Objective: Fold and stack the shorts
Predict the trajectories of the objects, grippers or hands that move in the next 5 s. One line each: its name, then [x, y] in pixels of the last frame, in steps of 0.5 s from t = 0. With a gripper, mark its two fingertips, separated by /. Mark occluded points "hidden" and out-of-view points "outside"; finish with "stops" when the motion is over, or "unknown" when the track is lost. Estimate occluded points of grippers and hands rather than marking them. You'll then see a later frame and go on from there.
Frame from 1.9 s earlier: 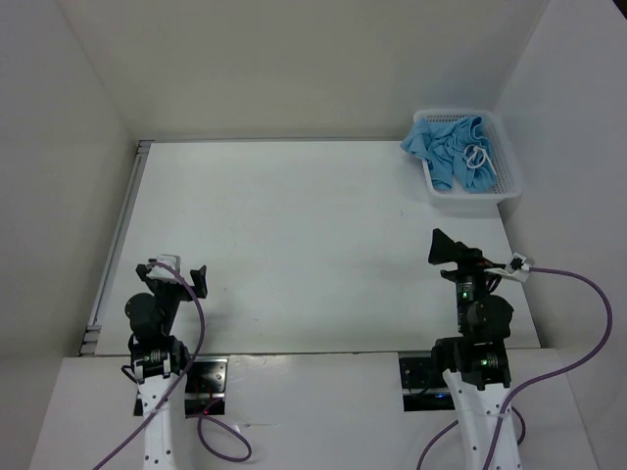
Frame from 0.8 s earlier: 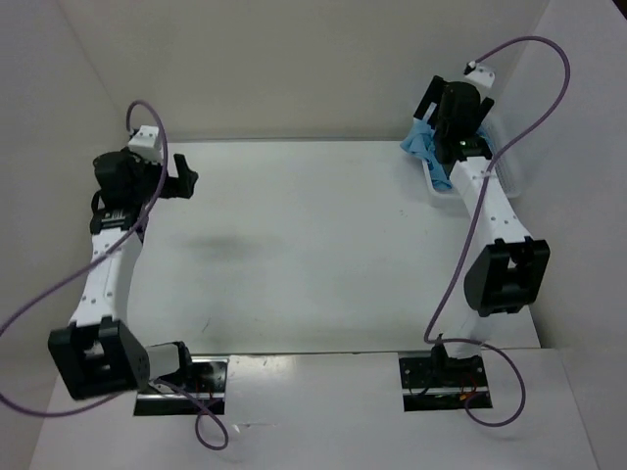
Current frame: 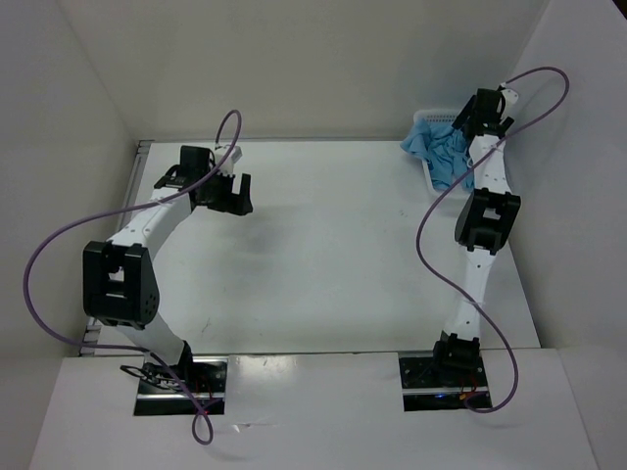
blue drawstring shorts: [452, 152] [452, 152] [452, 148] [448, 86] [302, 146] [258, 202] [255, 208] [255, 208] [258, 206] [266, 163] [278, 158]
robot's left gripper: [226, 203]/[252, 209] [225, 200]/[251, 206] [223, 201]/[249, 207] [213, 196]/[242, 204] [198, 190]/[230, 198] [181, 202]/[213, 206] [207, 212]/[233, 214] [208, 220]/[230, 222] [222, 221]/[224, 221] [204, 163]/[204, 163] [204, 161]/[207, 162]
robot's right gripper: [462, 126]/[484, 140] [461, 152]/[461, 152] [467, 132]/[467, 132] [472, 8]/[472, 8] [319, 41]/[319, 41] [305, 144]/[329, 139] [307, 204]/[328, 196] [307, 210]/[323, 203] [315, 215]/[320, 212] [347, 154]/[347, 154] [362, 133]/[362, 133]

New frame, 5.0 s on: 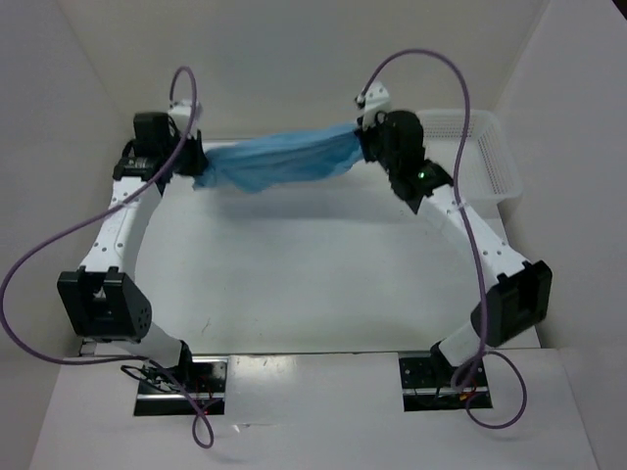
blue drawstring shorts: [278, 158] [278, 212] [278, 232] [278, 227] [268, 152] [292, 158] [293, 235] [291, 249] stops
robot's left gripper: [204, 162]/[207, 162] [209, 245]/[225, 247] [218, 241]/[231, 242] [229, 241]/[229, 241] [189, 113]/[189, 113] [186, 155]/[186, 155] [197, 276]/[197, 276] [179, 291]/[189, 292] [188, 235]/[210, 236] [197, 228]/[218, 230] [212, 221]/[212, 221]
robot's right gripper: [362, 134]/[362, 134] [340, 232]/[340, 232] [343, 229]/[343, 229] [345, 228]/[345, 228] [356, 133]/[356, 133] [363, 162]/[363, 162] [343, 277]/[343, 277] [355, 309]/[361, 289] [370, 223]/[394, 213] [368, 234]/[388, 233] [378, 220]/[378, 220]

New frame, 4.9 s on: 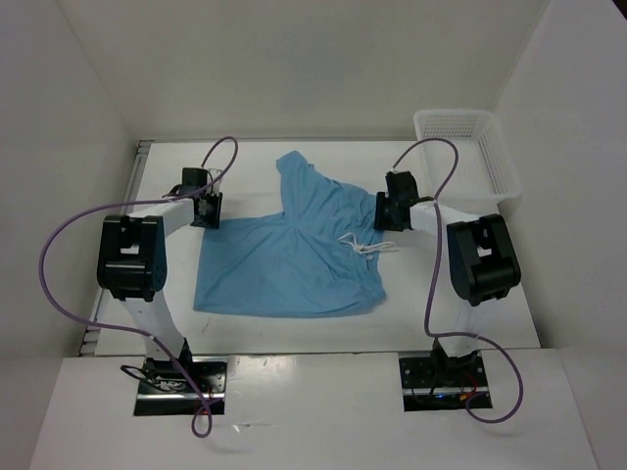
blue drawstring shorts: [292, 251] [290, 245] [289, 242] [289, 242] [288, 243] [283, 248] [281, 250] [281, 250] [281, 250] [281, 249] [280, 243]
robot's left gripper: [207, 224]/[216, 225] [207, 221]/[208, 221] [237, 156]/[259, 162] [274, 169]/[292, 175] [281, 182]/[281, 182] [236, 206]/[236, 206] [233, 215]/[236, 215] [212, 174]/[231, 176] [219, 201]/[236, 202] [235, 205]/[235, 205] [227, 159]/[227, 159]
robot's right gripper: [376, 226]/[385, 227] [383, 216]/[383, 216] [366, 208]/[387, 209] [367, 210]/[387, 211] [369, 211]/[389, 212] [368, 210]/[386, 211] [363, 209]/[382, 209] [352, 185]/[373, 185] [346, 197]/[365, 198] [351, 194]/[351, 194] [355, 176]/[355, 176]

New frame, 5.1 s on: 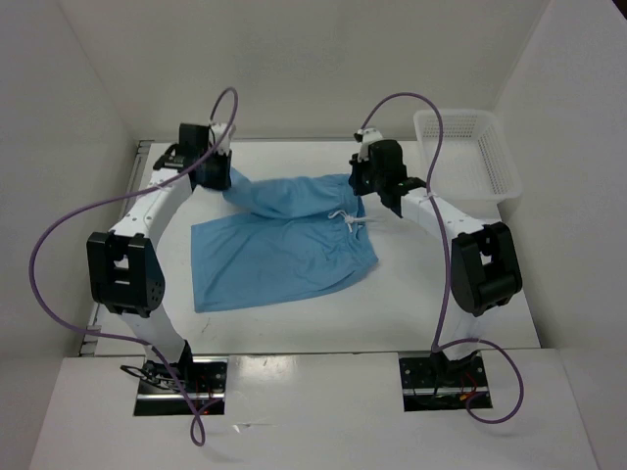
blue drawstring shorts: [280, 242] [277, 250] [277, 251] [277, 251] [278, 249] [270, 234] [269, 235] [272, 237] [272, 237] [272, 233] [268, 221]
robot's left gripper: [227, 183]/[230, 184] [207, 219]/[220, 220] [218, 211]/[229, 212] [226, 219]/[228, 219] [225, 211]/[225, 211] [217, 174]/[217, 174] [218, 207]/[231, 209] [219, 168]/[229, 169] [222, 188]/[230, 189] [227, 176]/[227, 176] [205, 135]/[205, 135]
robot's right gripper: [349, 181]/[349, 181] [335, 211]/[335, 211] [335, 211]/[335, 211] [336, 211]/[336, 211] [340, 205]/[340, 205] [344, 197]/[344, 197] [347, 204]/[347, 204] [360, 208]/[360, 208] [360, 208]/[360, 208] [360, 199]/[360, 199] [360, 192]/[360, 192]

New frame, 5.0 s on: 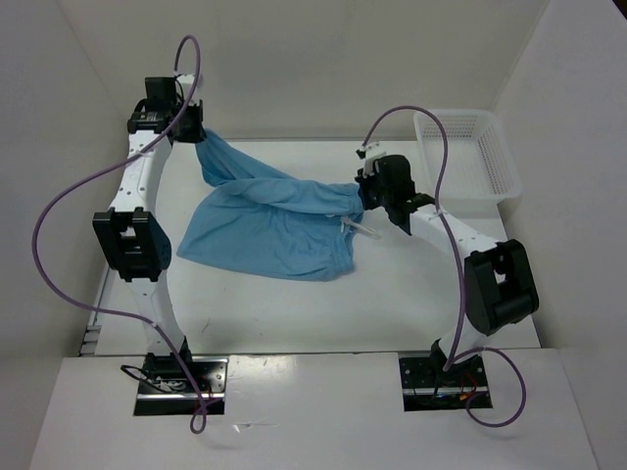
robot's left gripper: [205, 135]/[205, 135] [200, 180]/[200, 180] [206, 140]/[206, 140] [203, 176]/[220, 177] [201, 223]/[210, 223] [210, 224]/[212, 224] [207, 212]/[212, 212] [206, 216]/[213, 216] [210, 220]/[210, 220] [208, 191]/[208, 191] [208, 175]/[208, 175]
robot's right gripper: [360, 192]/[360, 192] [362, 205]/[362, 205] [354, 189]/[354, 189] [351, 202]/[351, 202] [350, 206]/[350, 206] [350, 206]/[350, 206] [352, 205]/[352, 205] [352, 205]/[352, 205] [352, 204]/[352, 204] [353, 195]/[353, 195] [352, 186]/[352, 186]

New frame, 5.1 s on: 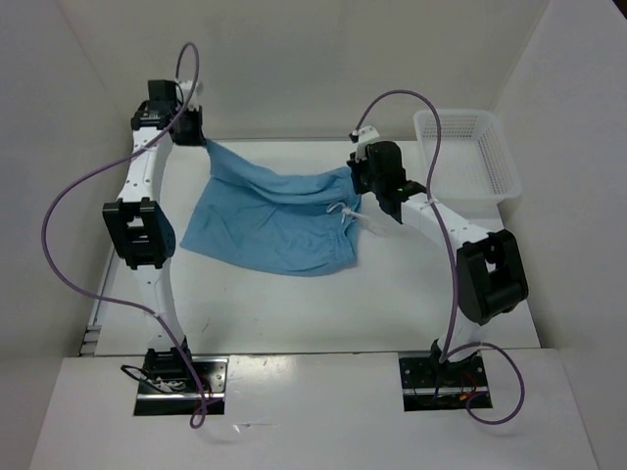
blue drawstring shorts: [271, 215] [277, 218] [273, 238] [269, 241] stops
robot's left gripper: [205, 141]/[205, 141] [198, 159]/[198, 159] [183, 247]/[183, 247] [176, 252]/[176, 252] [177, 263]/[177, 263] [182, 262]/[182, 262] stops
robot's right gripper: [354, 174]/[354, 174] [359, 190]/[359, 190] [355, 221]/[355, 221] [340, 269]/[344, 257] [328, 248]/[343, 232] [320, 249]/[334, 250] [320, 252]/[334, 255] [323, 244]/[337, 245] [323, 234]/[339, 235] [319, 236]/[335, 237] [324, 239]/[324, 239]

